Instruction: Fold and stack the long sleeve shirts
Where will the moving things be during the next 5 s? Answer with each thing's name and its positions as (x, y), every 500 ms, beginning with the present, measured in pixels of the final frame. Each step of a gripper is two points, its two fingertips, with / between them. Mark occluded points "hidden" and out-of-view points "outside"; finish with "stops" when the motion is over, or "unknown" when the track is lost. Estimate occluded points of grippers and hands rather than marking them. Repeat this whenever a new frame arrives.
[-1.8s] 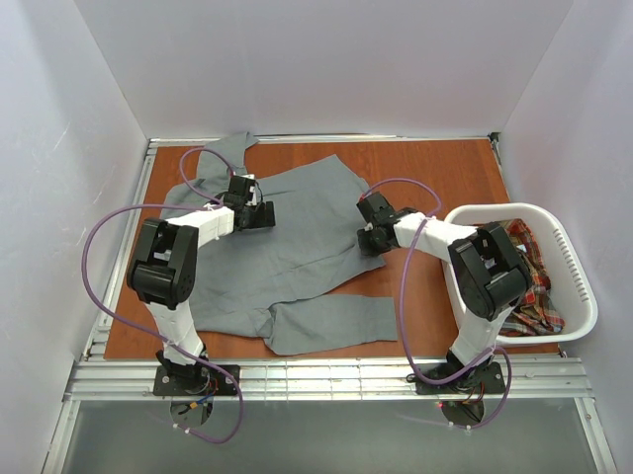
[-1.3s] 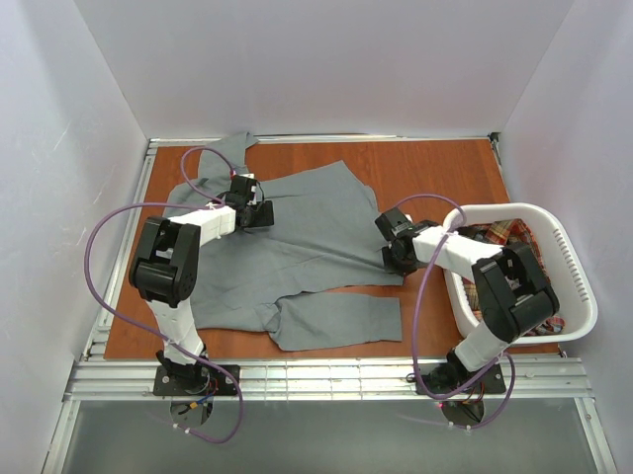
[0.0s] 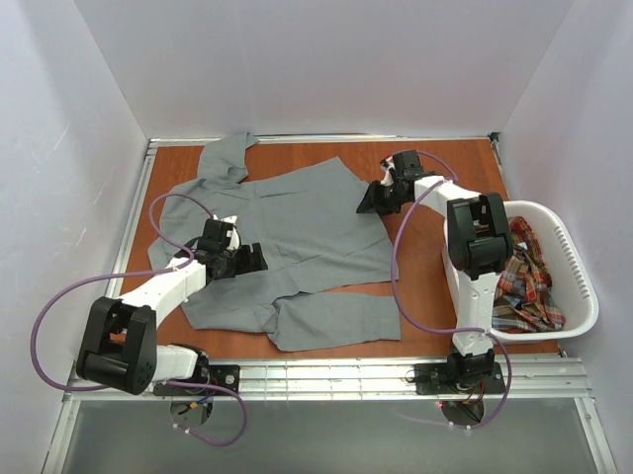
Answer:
grey long sleeve shirt: (277, 251) (277, 251) (277, 251) (289, 252) (296, 250) (295, 247) (295, 244) stops
robot's left gripper: (234, 276)/(263, 267) (234, 278)/(263, 270) (232, 281)/(261, 271) (226, 277)/(256, 265) (204, 286)/(230, 267) (199, 245)/(225, 226) (192, 299)/(213, 273) (194, 289)/(215, 269) (192, 275)/(213, 251) (200, 305)/(216, 283) (213, 295)/(214, 293)
robot's right gripper: (357, 210)/(365, 213) (374, 168)/(388, 169) (363, 231)/(373, 231) (383, 252)/(394, 252) (386, 247)/(399, 246) (377, 259)/(395, 257) (381, 272)/(398, 270) (384, 273)/(400, 272) (385, 270)/(401, 269) (389, 268)/(405, 267) (390, 278)/(406, 278)

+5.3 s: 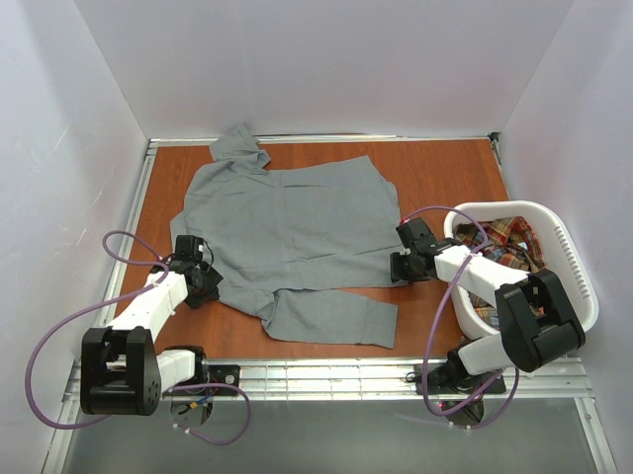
grey long sleeve shirt: (293, 241) (293, 241) (291, 237) (290, 233) (289, 230) (289, 230) (289, 230) (289, 230) (284, 224) (281, 217) (284, 215)
robot's left gripper: (216, 296)/(216, 296) (213, 292)/(213, 292) (204, 281)/(204, 281) (199, 262)/(199, 262) (206, 257)/(206, 257) (189, 245)/(214, 223) (185, 253)/(212, 232) (185, 253)/(213, 233) (185, 253)/(213, 233) (186, 246)/(214, 226) (201, 264)/(226, 244)
robot's right gripper: (393, 278)/(409, 279) (402, 279)/(403, 279) (404, 279)/(404, 279) (398, 241)/(398, 241) (397, 239)/(399, 239) (372, 230)/(392, 225) (339, 331)/(348, 310) (344, 337)/(347, 326) (332, 304)/(332, 304) (319, 172)/(319, 172) (309, 174)/(329, 160)

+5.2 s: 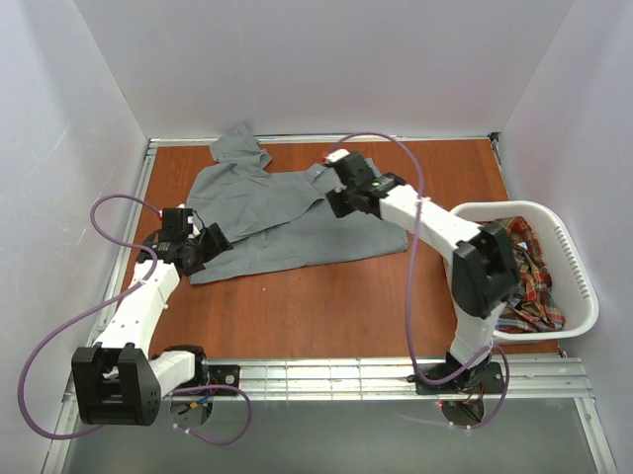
grey long sleeve shirt: (285, 214) (284, 215) (284, 218) (287, 225) (289, 232) (285, 237) stops
robot's left gripper: (203, 267)/(228, 247) (217, 265)/(233, 250) (193, 287)/(208, 269) (219, 251)/(245, 236) (260, 273)/(288, 266) (246, 293)/(272, 281) (230, 270)/(257, 255) (202, 281)/(226, 261) stops
robot's right gripper: (339, 208)/(358, 199) (379, 227)/(390, 228) (380, 262)/(392, 263) (382, 234)/(403, 233) (390, 223)/(416, 228) (384, 227)/(407, 232) (351, 206)/(366, 205) (335, 216)/(348, 217) (334, 216)/(339, 216) (334, 215)/(341, 216) (339, 214)/(339, 214)

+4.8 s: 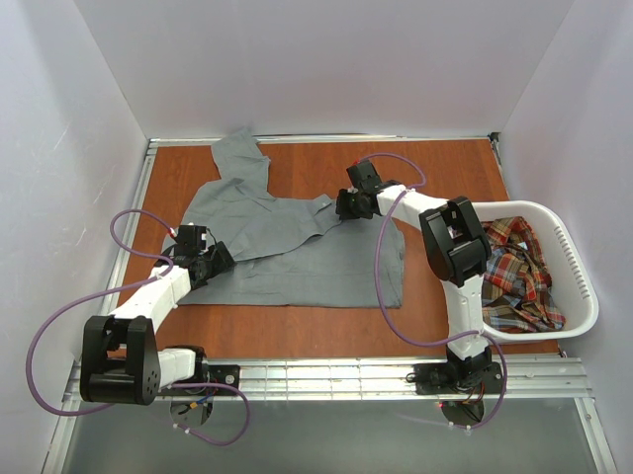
robot's left gripper: (204, 283)/(229, 265) (204, 282)/(228, 264) (205, 276)/(228, 257) (203, 280)/(219, 265) (209, 272)/(211, 270) (196, 279)/(212, 259) (225, 252)/(244, 232) (211, 279)/(225, 255) (198, 271)/(214, 247) (199, 299)/(214, 274) (190, 279)/(208, 253)
robot's right gripper: (338, 216)/(338, 216) (353, 205)/(353, 205) (361, 269)/(361, 269) (368, 271)/(368, 271) (373, 280)/(373, 280) (368, 278)/(383, 280) (323, 248)/(336, 249) (348, 257)/(359, 261) (360, 262)/(373, 265) (382, 279)/(394, 284) (388, 266)/(403, 268)

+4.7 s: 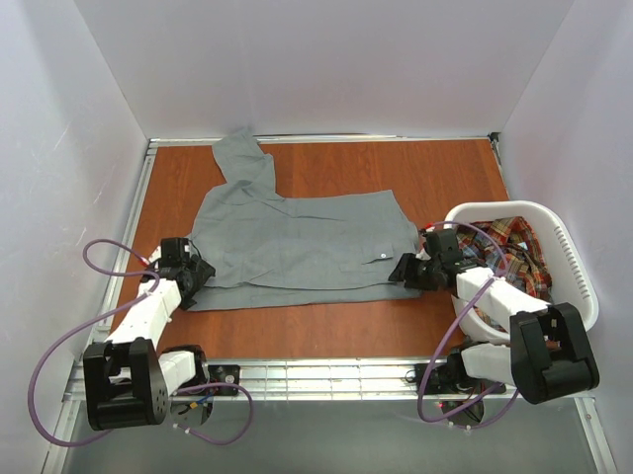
grey long sleeve shirt: (295, 240) (295, 241) (296, 242) (300, 255) (301, 258) (301, 258) (306, 254) stops
robot's left gripper: (193, 301)/(209, 276) (211, 254)/(233, 233) (219, 285)/(240, 267) (206, 280)/(228, 258) (202, 227)/(229, 215) (207, 219)/(232, 207) (208, 218)/(233, 207) (210, 217)/(233, 208) (223, 207)/(237, 202) (232, 204)/(232, 204) (225, 201)/(225, 201)
robot's right gripper: (389, 277)/(402, 282) (361, 245)/(375, 243) (358, 274)/(372, 270) (368, 293)/(383, 287) (382, 213)/(403, 210) (391, 218)/(409, 219) (393, 215)/(409, 217) (402, 213)/(402, 213) (399, 213)/(399, 213) stops

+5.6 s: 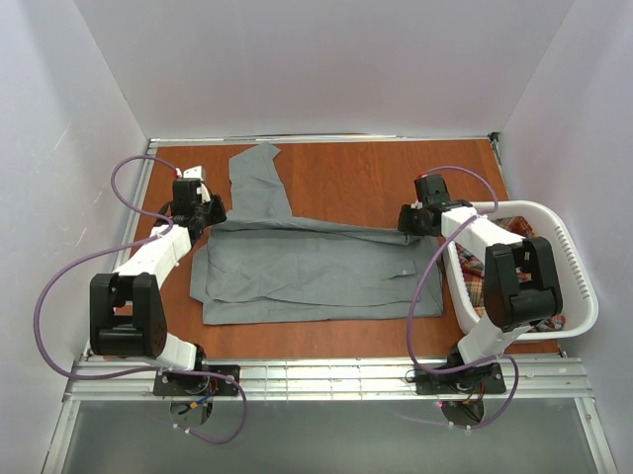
grey long sleeve shirt: (308, 261) (305, 266) (305, 268) (305, 268) (293, 270) (289, 272) (288, 273) (288, 273) (289, 275) (290, 277) (291, 280)
robot's left gripper: (212, 217)/(212, 217) (212, 246)/(212, 246) (197, 262)/(216, 248) (204, 260)/(226, 241) (189, 269)/(205, 246) (179, 252)/(197, 229) (207, 197)/(227, 185) (222, 190)/(233, 185) (240, 189)/(240, 189) (251, 242)/(253, 241) (226, 261)/(250, 246)
robot's right gripper: (405, 231)/(405, 231) (406, 243)/(407, 244) (396, 252)/(406, 254) (387, 232)/(400, 233) (365, 261)/(377, 259) (368, 261)/(382, 258) (355, 256)/(381, 246) (359, 266)/(385, 255) (362, 268)/(388, 256) stops

